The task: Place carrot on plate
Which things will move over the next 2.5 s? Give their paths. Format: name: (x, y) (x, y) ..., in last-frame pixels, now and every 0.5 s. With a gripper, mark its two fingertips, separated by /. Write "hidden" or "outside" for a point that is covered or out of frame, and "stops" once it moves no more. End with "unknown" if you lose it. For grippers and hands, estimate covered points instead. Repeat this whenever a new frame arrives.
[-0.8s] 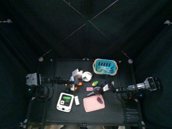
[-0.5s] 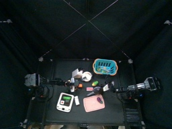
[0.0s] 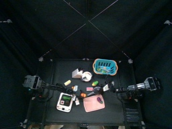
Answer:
orange toy carrot: (83, 95) (87, 102) (88, 103) stops
robot's left gripper: (83, 93)/(82, 98) (86, 100)/(84, 105) (90, 102)/(88, 107) stops

